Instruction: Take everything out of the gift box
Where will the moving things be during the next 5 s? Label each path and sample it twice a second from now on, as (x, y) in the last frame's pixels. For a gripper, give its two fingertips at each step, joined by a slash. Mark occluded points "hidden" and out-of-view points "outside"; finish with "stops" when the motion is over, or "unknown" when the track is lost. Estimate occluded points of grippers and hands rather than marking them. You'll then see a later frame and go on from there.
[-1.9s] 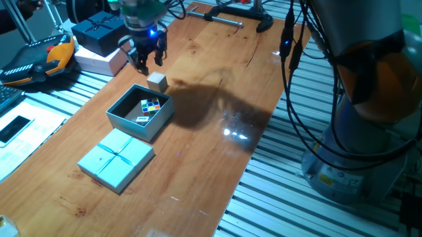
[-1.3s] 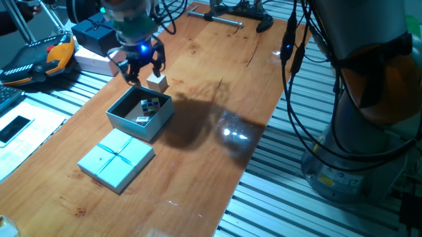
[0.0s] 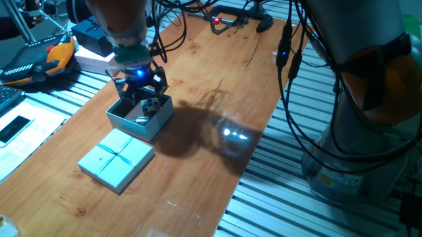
Rubik's cube: (151, 109) (151, 109) (151, 109) (151, 109) (151, 109) (151, 109) (150, 108) (150, 106) (150, 103) (150, 98) (153, 90)
gripper: (135, 102)/(158, 96) (136, 106)/(159, 100) (138, 106)/(161, 101) (139, 107)/(163, 101) (140, 109)/(164, 103) (140, 109)/(163, 104) (141, 110)/(162, 105) (142, 110)/(160, 105) (142, 106)/(160, 101) (140, 100)/(158, 94) (140, 89)/(158, 83)

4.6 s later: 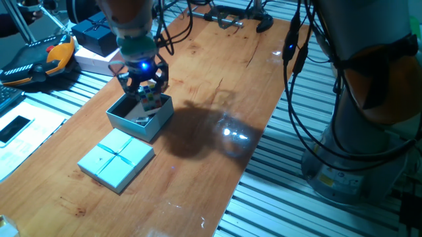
Rubik's cube: (150, 97) (154, 88) (159, 78) (166, 72) (169, 76) (170, 82) (170, 86) (170, 88) stops
gripper: (140, 96)/(158, 91) (141, 84)/(159, 78) (149, 78)/(165, 71) (158, 74)/(172, 65) (162, 78)/(174, 68) (165, 85)/(175, 76) (165, 89)/(175, 79) stops

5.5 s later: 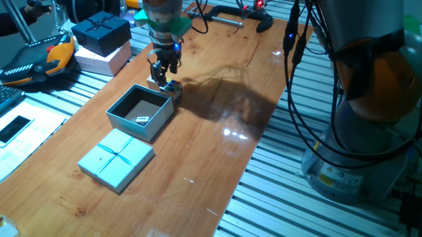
gripper: (163, 85)/(175, 73) (153, 78)/(162, 66) (148, 77)/(154, 67) (143, 83)/(148, 73) (139, 88)/(144, 79) (139, 96)/(143, 87) (138, 105)/(143, 94) (138, 109)/(143, 98) (138, 109)/(143, 98) (138, 114)/(143, 102) (136, 117)/(141, 104)

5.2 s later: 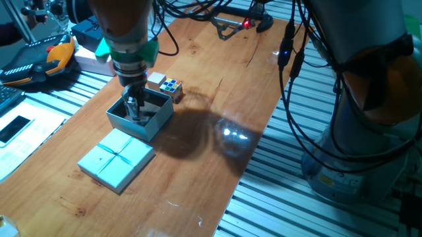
small white block with barcode: (143, 124) (143, 124) (143, 124) (143, 124) (143, 124) (143, 123) (142, 119) (140, 110) (139, 99) (142, 83) (148, 68)
gripper: (137, 118)/(141, 106) (141, 120)/(145, 108) (143, 124)/(147, 111) (144, 125)/(147, 113) (144, 124)/(147, 115) (144, 124)/(146, 117) (144, 122)/(146, 117) (142, 114)/(144, 108) (140, 98)/(143, 93) (141, 80)/(144, 76) (148, 67)/(152, 62)

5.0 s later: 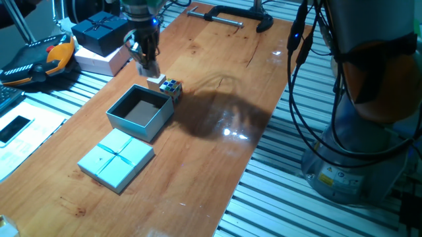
small white block with barcode: (148, 68) (156, 67) (162, 65) (163, 66) (166, 67) (173, 65) (178, 64) (178, 70) (177, 75) (177, 78) (176, 80)
gripper: (148, 67)/(151, 62) (156, 62)/(160, 58) (161, 63)/(165, 59) (161, 63)/(166, 59) (167, 64)/(172, 60) (175, 58)/(179, 54) (178, 63)/(182, 59) (177, 69)/(181, 65) (178, 73)/(182, 69) stops

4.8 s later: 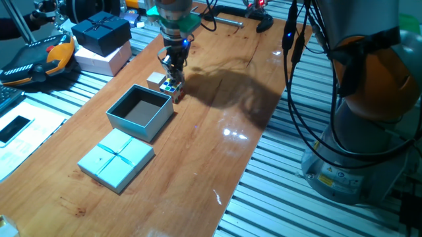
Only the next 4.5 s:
gripper: (176, 75)/(180, 72) (175, 76)/(181, 71) (174, 75)/(181, 69) (175, 63)/(178, 61) (172, 53)/(172, 53) (166, 45)/(166, 45) (163, 43)/(163, 43) stops

